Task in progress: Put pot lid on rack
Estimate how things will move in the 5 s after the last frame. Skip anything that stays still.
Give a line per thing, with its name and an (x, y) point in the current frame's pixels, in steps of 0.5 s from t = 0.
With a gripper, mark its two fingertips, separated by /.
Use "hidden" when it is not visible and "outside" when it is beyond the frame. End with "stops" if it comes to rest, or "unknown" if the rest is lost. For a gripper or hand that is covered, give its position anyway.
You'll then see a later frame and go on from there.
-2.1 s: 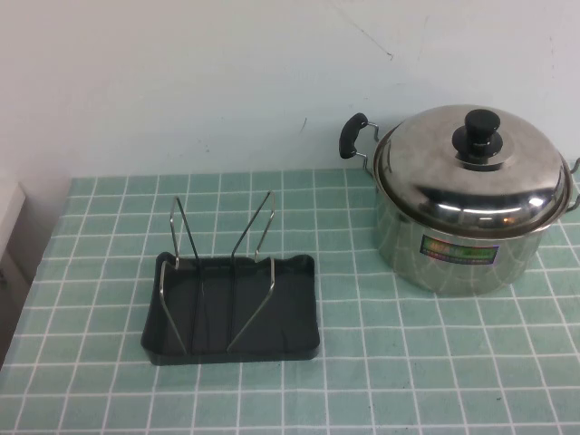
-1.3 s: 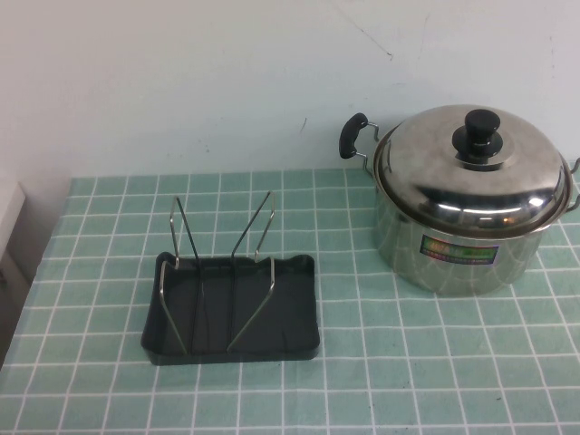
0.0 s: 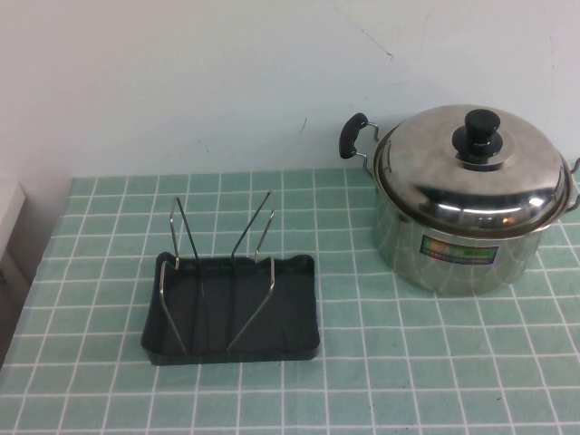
steel pot lid with black knob: (473, 167) (473, 167) (473, 167) (473, 167) (473, 167) (469, 158) (431, 122) (276, 141) (162, 269) (113, 314) (138, 282)
robot's left gripper: outside outside outside outside (32, 263)/(32, 263) (34, 264)/(34, 264) (48, 271)/(50, 270) (60, 290)/(41, 250) (72, 295)/(45, 254) (75, 287)/(63, 274) (85, 278)/(77, 267)
robot's right gripper: outside outside outside (485, 107)/(541, 80) (429, 133)/(482, 112) (447, 132)/(474, 123) (473, 41)/(506, 29) (279, 82)/(306, 36) (114, 254)/(137, 185) (113, 248)/(137, 183) (160, 153)/(214, 13)

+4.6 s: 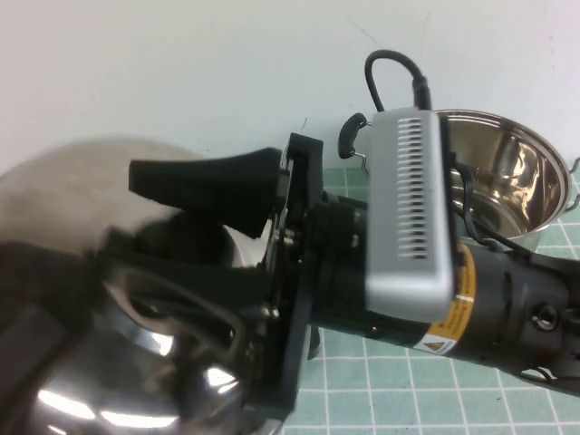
steel pot lid with black knob: (107, 319) (146, 273) (186, 227) (211, 210) (215, 237) (216, 242) stops
robot's left gripper: (82, 292)/(72, 282) (89, 252)/(85, 241) (181, 148)/(191, 140) (223, 189)/(236, 186) (235, 219)/(254, 218) (210, 125)/(264, 141) outside outside (36, 262)/(36, 262) (113, 367)/(113, 367) (98, 354)/(99, 354)
robot's right gripper: (110, 253)/(137, 174) (220, 82)/outside outside outside outside outside outside outside outside outside outside

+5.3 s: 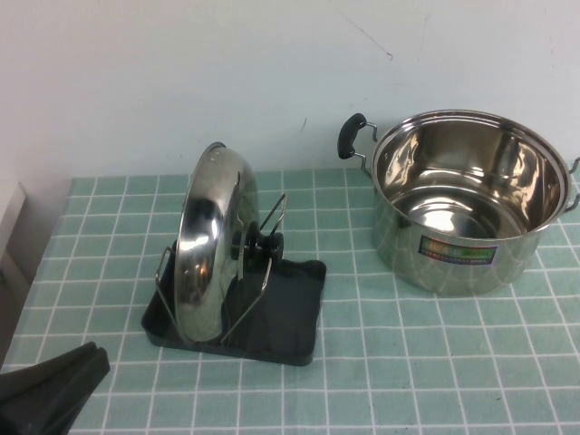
robot's left gripper: (99, 354)/(99, 354) (5, 372)/(6, 372) outside outside stops

